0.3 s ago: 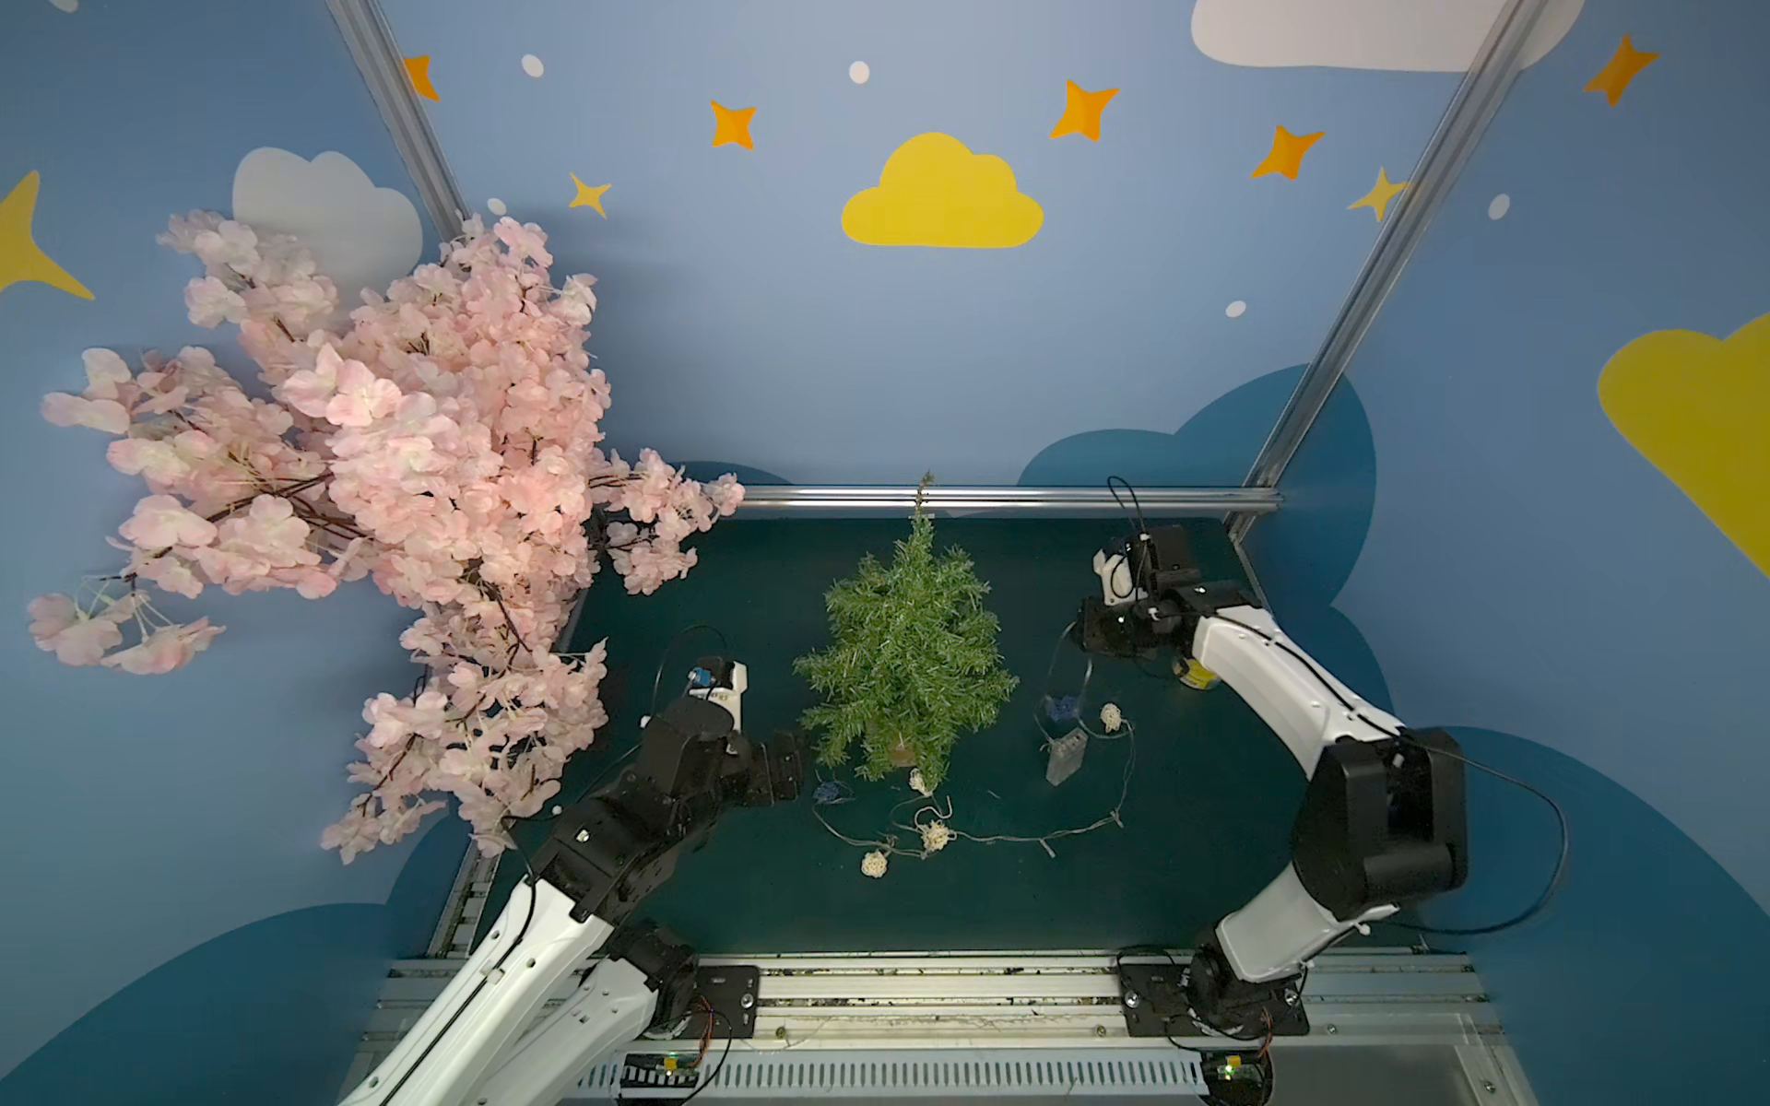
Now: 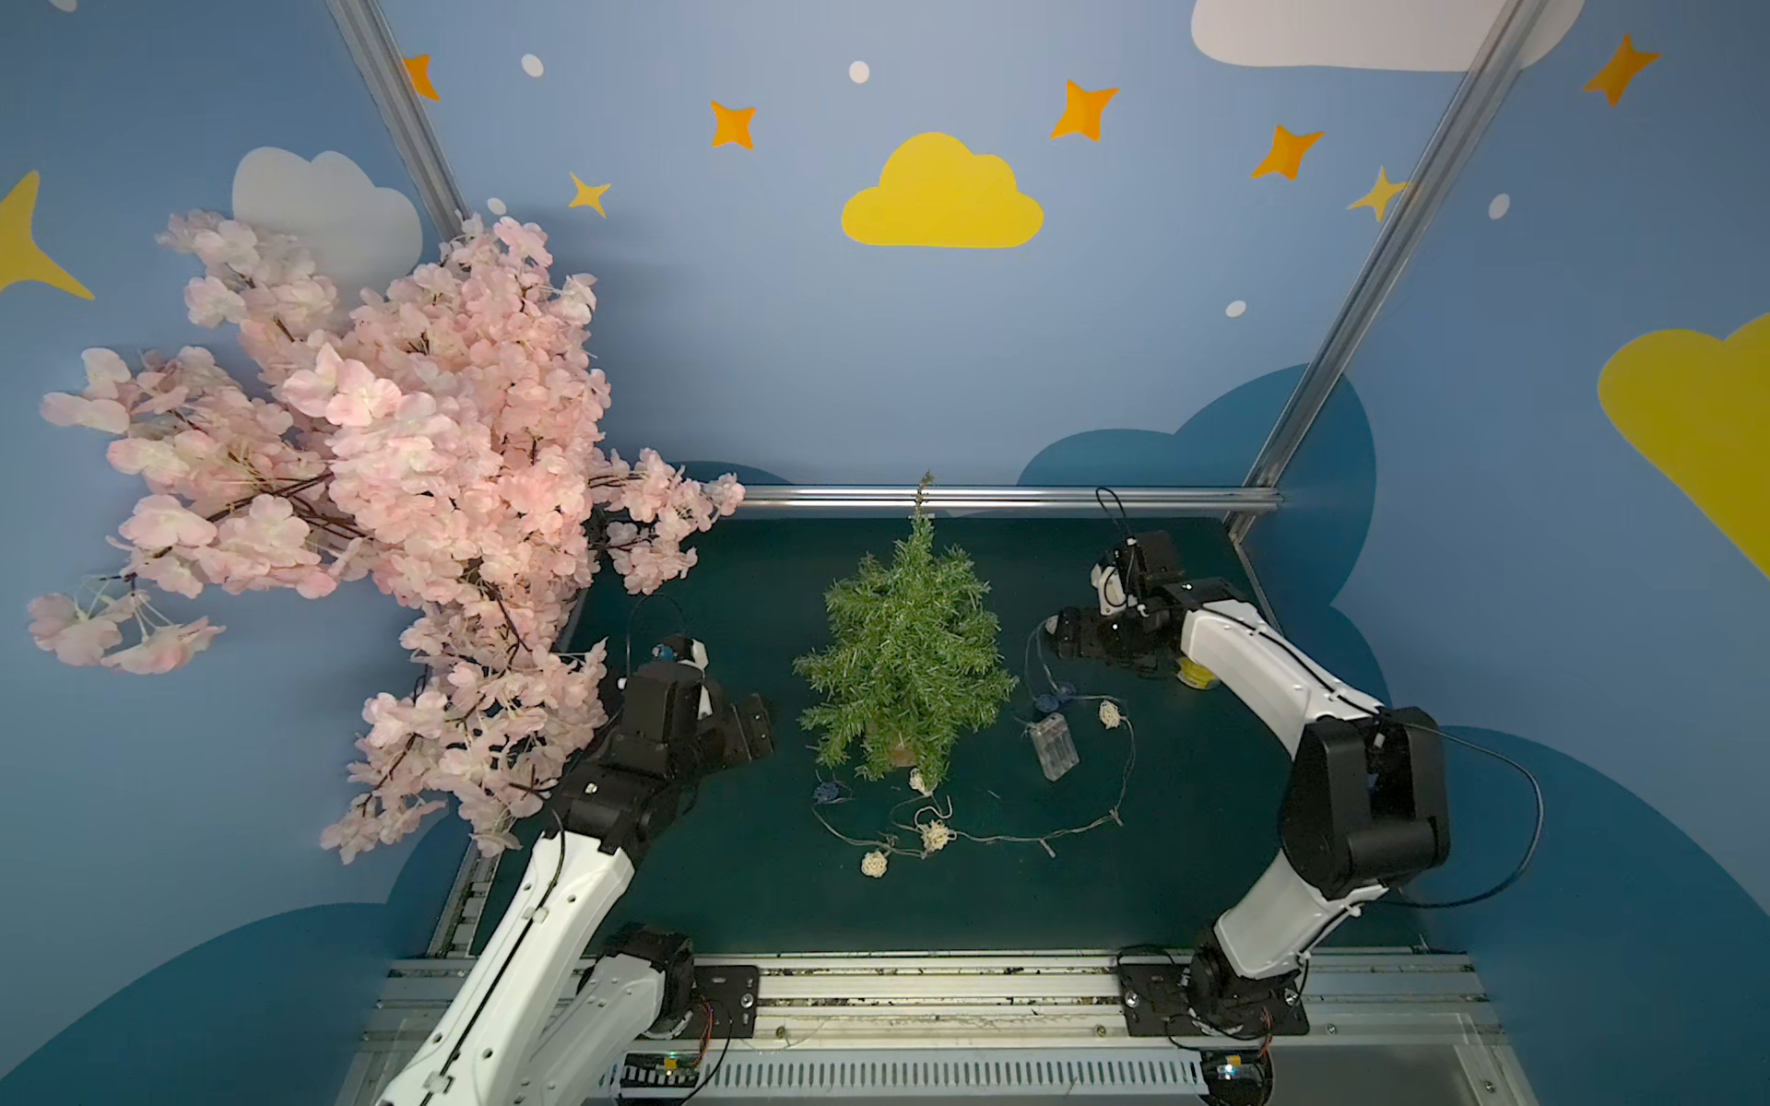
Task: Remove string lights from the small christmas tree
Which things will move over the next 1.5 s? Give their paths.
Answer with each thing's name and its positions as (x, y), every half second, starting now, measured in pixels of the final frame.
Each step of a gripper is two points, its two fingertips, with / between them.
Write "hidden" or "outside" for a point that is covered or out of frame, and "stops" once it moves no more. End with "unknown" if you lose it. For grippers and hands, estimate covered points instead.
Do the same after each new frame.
right gripper: (1092, 575)/(1106, 564) (1143, 609)/(1159, 604) (1157, 652)/(1177, 652) (1164, 633)/(1184, 633)

